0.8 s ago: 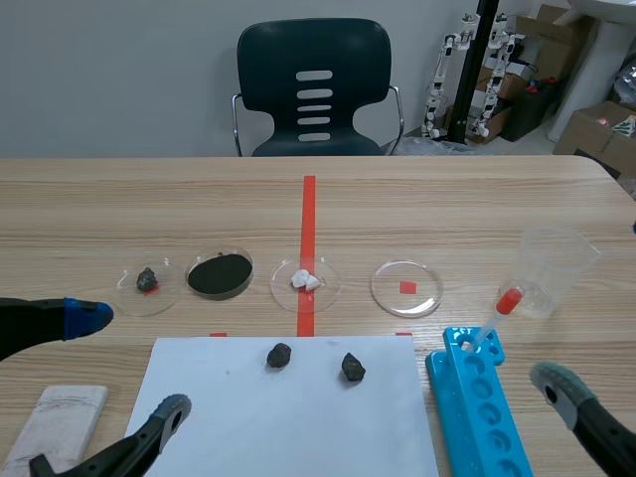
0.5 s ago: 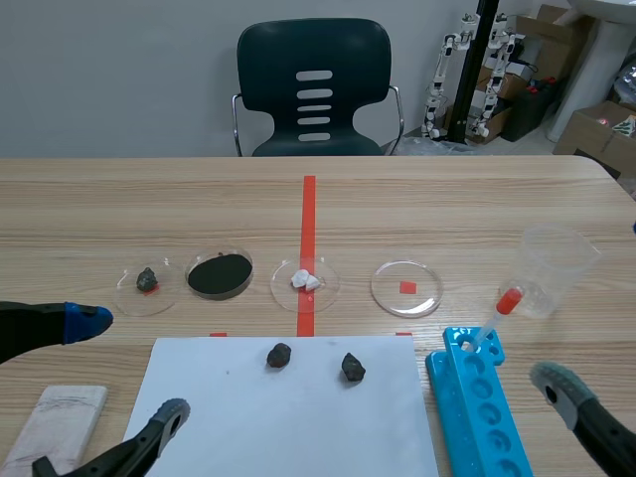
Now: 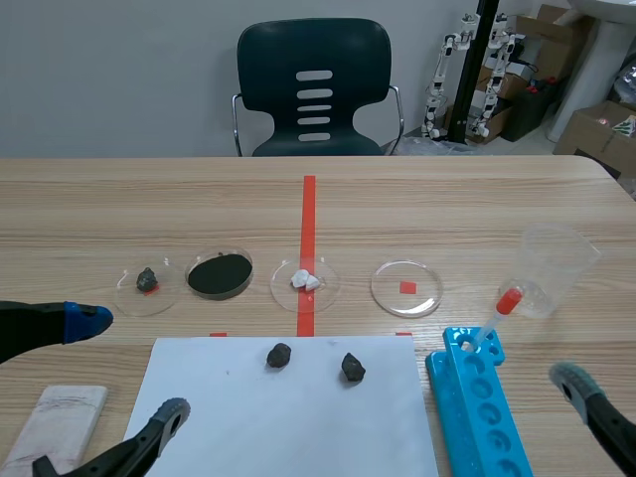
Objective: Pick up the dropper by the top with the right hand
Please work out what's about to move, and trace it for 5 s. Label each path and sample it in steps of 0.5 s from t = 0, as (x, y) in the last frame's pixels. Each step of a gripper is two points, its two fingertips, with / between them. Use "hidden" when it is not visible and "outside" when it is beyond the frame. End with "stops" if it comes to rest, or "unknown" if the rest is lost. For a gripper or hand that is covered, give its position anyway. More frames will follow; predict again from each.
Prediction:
right gripper: (634, 236)/(555, 370) outside outside (621, 255)/(534, 324) (573, 263)/(498, 328) (543, 261)/(477, 324) (534, 268)/(483, 318) (533, 265)/(484, 311) (525, 270)/(493, 302) (518, 281)/(502, 292) (515, 283)/(506, 288)

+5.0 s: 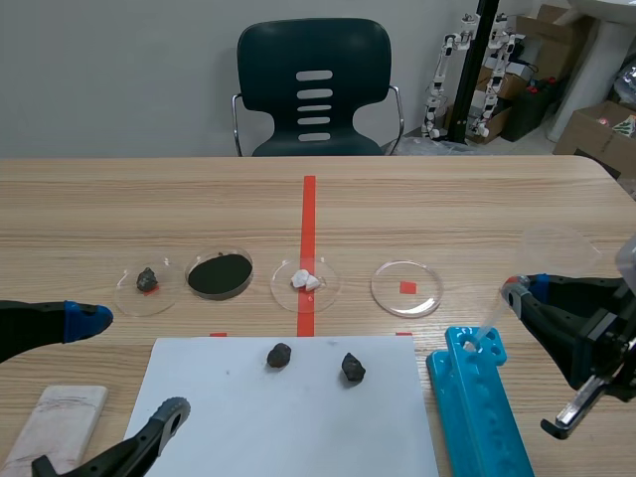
clear dropper with red bulb: (489, 322) (489, 322) (488, 319) (501, 309) (523, 295) (555, 300) (581, 304) (583, 306) (583, 306) (582, 304) (579, 302)
right gripper: (515, 283)/(506, 288) (515, 283)/(506, 288) (518, 282)/(509, 287) (540, 272)/(529, 279) (574, 257)/(561, 266) (609, 249)/(600, 257) (634, 242)/(630, 250) (634, 245)/(628, 253) (634, 245)/(628, 253) (634, 243)/(629, 251) (634, 240)/(631, 247)

